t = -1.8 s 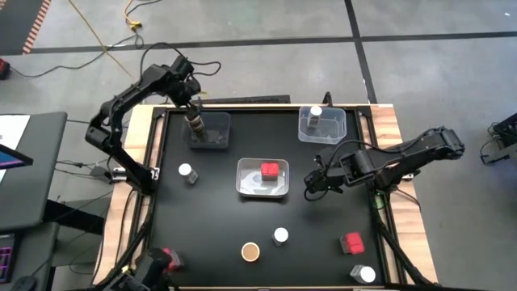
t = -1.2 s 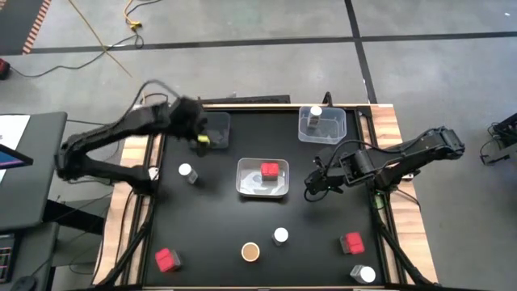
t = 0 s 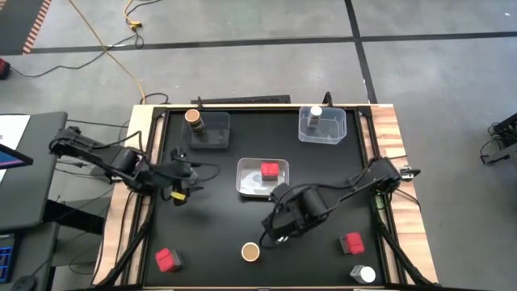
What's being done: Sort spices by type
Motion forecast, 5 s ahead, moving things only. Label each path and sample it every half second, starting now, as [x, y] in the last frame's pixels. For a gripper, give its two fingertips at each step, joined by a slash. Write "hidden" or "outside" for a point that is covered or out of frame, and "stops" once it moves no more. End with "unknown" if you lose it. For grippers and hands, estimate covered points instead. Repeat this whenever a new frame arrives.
robot's left gripper: [202, 167]/[203, 188] [200, 185]/[198, 205] stops
robot's right gripper: [277, 216]/[292, 206] [276, 239]/[289, 227] [273, 241]/[285, 229] [275, 243]/[287, 232] [278, 242]/[288, 234] [281, 195]/[289, 184] [317, 130]/[324, 121] [330, 124]/[334, 115] [328, 120]/[330, 111] [329, 127]/[330, 119] [328, 124]/[330, 116]

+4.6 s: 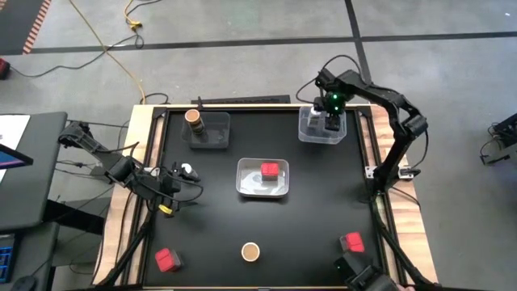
robot's right gripper: [330, 126]/[331, 117] [328, 124]/[330, 115] [327, 123]/[330, 114] [325, 121]/[328, 112] [326, 122]/[329, 113] [327, 122]/[330, 111] [327, 114]/[333, 103] [330, 109]/[342, 103] [320, 126]/[332, 121] [320, 131]/[332, 129] [328, 129]/[333, 128]

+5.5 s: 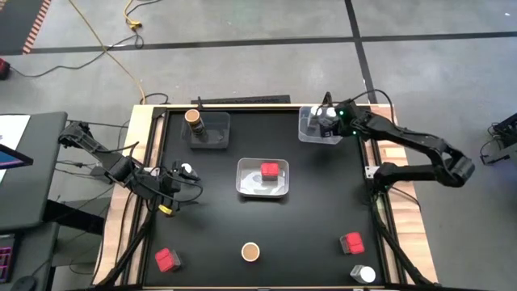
robot's left gripper: [201, 182]/[198, 203] [201, 182]/[198, 203] [201, 181]/[198, 203] [201, 181]/[199, 203] [201, 181]/[198, 203] [201, 182]/[199, 203] [201, 182]/[199, 203] [200, 183]/[200, 202] [214, 202]/[214, 223] [201, 210]/[216, 223] [170, 241]/[191, 246]
robot's right gripper: [330, 127]/[330, 127] [331, 127]/[331, 127] [328, 127]/[328, 127] [331, 124]/[331, 124] [334, 121]/[334, 121] [339, 125]/[339, 125] [330, 157]/[331, 157] [323, 204]/[323, 204] [321, 221]/[322, 221] [322, 224]/[323, 224] [320, 229]/[320, 229]

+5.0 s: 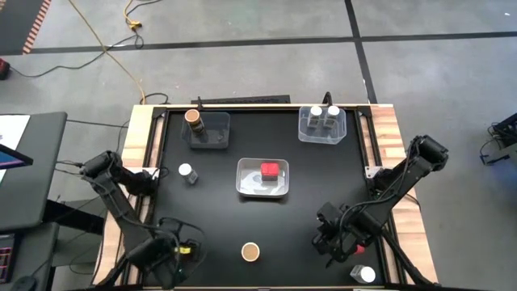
red-lidded spice jar: hidden hidden hidden hidden hidden [169, 261] [169, 262] [170, 263] [170, 264] [185, 251] [217, 214]
robot's left gripper: [169, 242]/[189, 247] [170, 246]/[190, 251] [185, 246]/[203, 251] [186, 245]/[197, 263] [188, 251]/[190, 275] [173, 258]/[157, 279] [169, 252]/[151, 267] [174, 256]/[156, 269] [171, 261]/[158, 270] [184, 251]/[177, 263] [216, 203]/[216, 217]
robot's right gripper: [320, 229]/[320, 229] [319, 230]/[320, 229] [319, 230]/[319, 229] [318, 231]/[318, 231] [317, 232]/[318, 231] [317, 231]/[317, 231] [315, 230]/[316, 230] [315, 231]/[315, 231] [314, 231]/[315, 231] [314, 232]/[314, 232] [311, 236]/[312, 235]

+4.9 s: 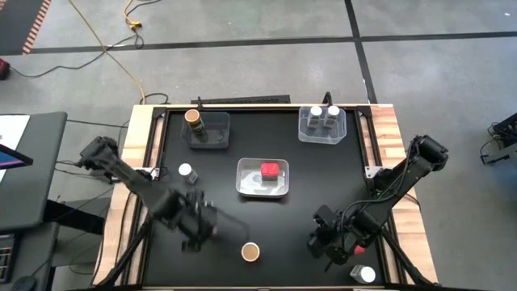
red-lidded spice jar: [208, 229] [242, 175] [251, 173] stops
robot's left gripper: [205, 220]/[204, 233] [239, 168]/[239, 181] [252, 172]/[251, 184] [253, 167]/[253, 178] [255, 166]/[255, 177] [255, 164]/[255, 175] [255, 164]/[256, 176] [256, 163]/[257, 176] [251, 158]/[252, 174] [260, 162]/[258, 180] [239, 182]/[237, 201]
robot's right gripper: [311, 236]/[312, 235] [309, 233]/[309, 232] [304, 224]/[304, 224] [303, 224]/[303, 223] [303, 222]/[303, 222] [303, 222]/[304, 221] [303, 222]/[303, 221] [302, 222]/[303, 222] [302, 221]/[303, 221] [298, 213]/[299, 213] [296, 208]/[297, 207]

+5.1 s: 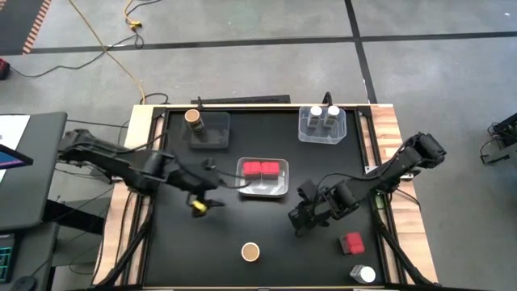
robot's left gripper: [228, 186]/[225, 205] [212, 196]/[206, 214] [209, 196]/[202, 214] [208, 199]/[200, 217] [207, 198]/[199, 216] [206, 192]/[199, 211] stops
robot's right gripper: [297, 209]/[298, 208] [320, 216]/[321, 216] [341, 234]/[344, 233] [340, 241]/[354, 238] [335, 248]/[354, 247] [339, 278]/[358, 276] [349, 283]/[365, 274] outside/[365, 273] [395, 287]/[386, 266] [388, 285]/[383, 264] [368, 268]/[383, 258]

